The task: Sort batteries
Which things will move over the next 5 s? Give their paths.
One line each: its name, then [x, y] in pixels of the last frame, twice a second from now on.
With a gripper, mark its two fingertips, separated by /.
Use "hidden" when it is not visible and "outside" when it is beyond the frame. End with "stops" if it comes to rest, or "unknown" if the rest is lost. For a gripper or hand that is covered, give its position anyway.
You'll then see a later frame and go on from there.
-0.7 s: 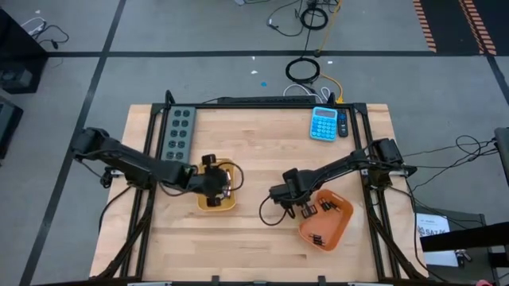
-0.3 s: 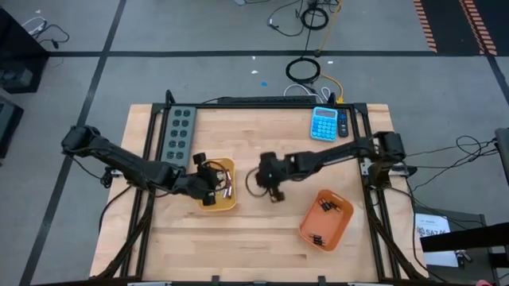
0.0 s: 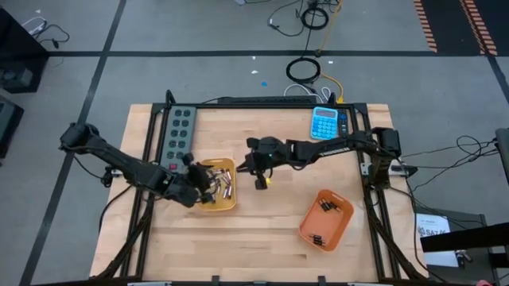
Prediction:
robot's left gripper: [216, 166]/[219, 174] [208, 163]/[212, 170] [205, 159]/[209, 166] [210, 178]/[212, 186] [219, 168]/[222, 175] [216, 155]/[220, 163] [221, 136]/[223, 139] [209, 138]/[209, 138] [205, 145]/[205, 146] [204, 149]/[204, 149] [208, 164]/[208, 164]
robot's right gripper: [238, 171]/[238, 171] [226, 161]/[226, 161] [222, 168]/[221, 157] [275, 183]/[271, 173] [312, 218]/[312, 210] [312, 185]/[312, 185] [313, 163]/[313, 163] [320, 150]/[320, 150] [325, 147]/[325, 147] [321, 150]/[321, 150] [321, 149]/[321, 149]

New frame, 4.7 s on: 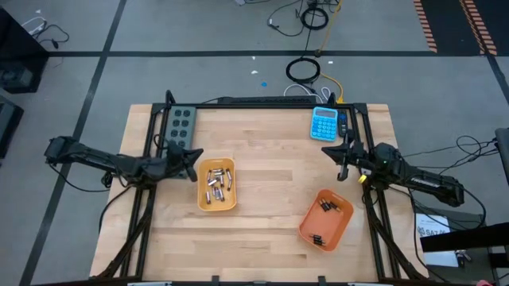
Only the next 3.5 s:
robot's left gripper: [204, 150]/[204, 150] [207, 165]/[207, 165] [199, 147]/[199, 147] stops

